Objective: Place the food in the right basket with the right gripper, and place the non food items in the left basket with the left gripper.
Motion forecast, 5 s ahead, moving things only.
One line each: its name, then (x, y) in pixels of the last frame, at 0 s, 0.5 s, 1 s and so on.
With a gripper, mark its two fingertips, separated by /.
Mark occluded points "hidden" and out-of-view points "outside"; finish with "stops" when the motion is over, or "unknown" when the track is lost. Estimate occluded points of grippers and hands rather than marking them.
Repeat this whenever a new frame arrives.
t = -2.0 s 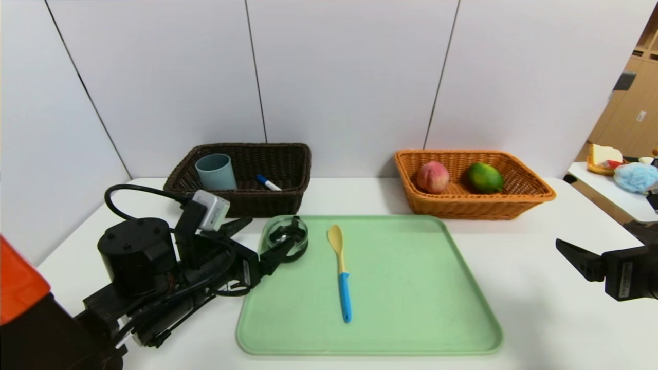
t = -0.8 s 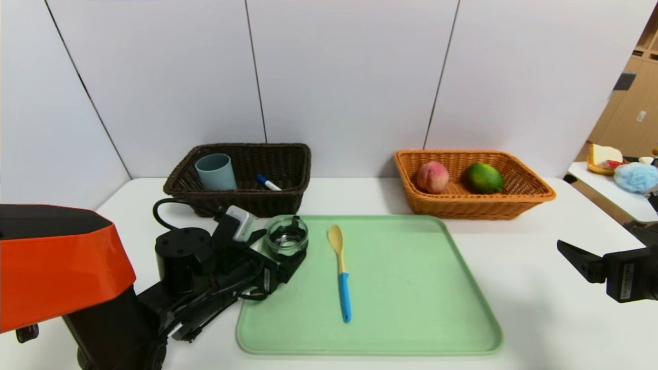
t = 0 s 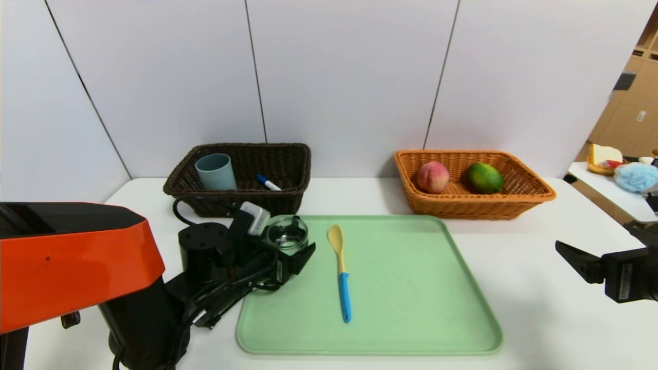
small glass bowl: (287, 235) (287, 235) (292, 228) (283, 196) (242, 140) (238, 152) (244, 165) (251, 183) (251, 185) (251, 185) hidden
robot's left gripper: (277, 230)/(313, 247) (281, 231)/(308, 243) (290, 236)/(318, 252) (280, 174)/(311, 190) (233, 139)/(263, 147) (230, 149)/(257, 154) (236, 157)/(262, 163) (234, 154)/(265, 161) (236, 132)/(272, 140) (279, 135)/(326, 146) (283, 185)/(334, 193)
robot's right gripper: (563, 247)/(632, 235) (561, 248)/(629, 236) (559, 247)/(627, 235) (557, 248)/(625, 236) (558, 249)/(626, 237) (560, 252)/(627, 241) (559, 254)/(627, 243) stops

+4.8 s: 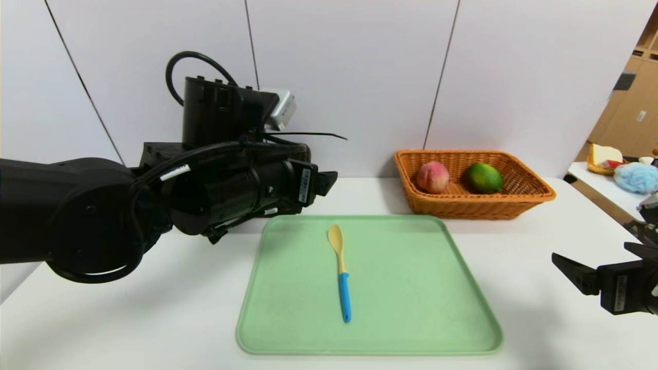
wooden spoon with blue handle: (341, 271) (341, 271) (341, 271) (341, 271) (341, 271) (341, 271) (339, 273) (332, 259) (313, 199) (260, 122) (260, 134)
robot's left gripper: (281, 163)/(332, 175) (295, 212)/(346, 216) (301, 235)/(349, 241) (309, 255)/(357, 263) (315, 264)/(364, 274) (316, 269)/(357, 277) (335, 274)/(339, 275) (336, 271)/(338, 272) (323, 190)/(325, 191) (266, 116)/(267, 116) (262, 126)/(263, 126)
robot's right gripper: (559, 259)/(627, 249) (559, 257)/(627, 248) (558, 252)/(626, 243) (556, 251)/(623, 242) (555, 252)/(622, 242) (553, 252)/(619, 243) stops

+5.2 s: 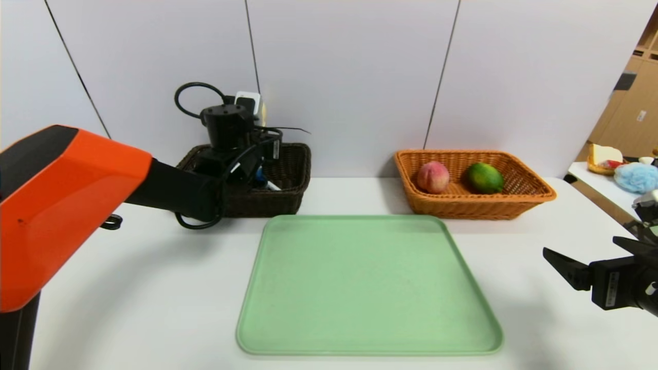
wooden spoon with blue handle: (261, 141) (261, 155) (259, 160) stops
robot's left gripper: (265, 132)/(266, 132) (262, 140)/(269, 141) (248, 128)/(275, 131) (179, 89)/(227, 92) (8, 116)/(90, 113) outside outside outside outside outside outside
robot's right gripper: (550, 254)/(615, 243) (550, 254)/(615, 243) (553, 251)/(618, 240) (586, 200)/outside outside outside outside outside outside outside outside

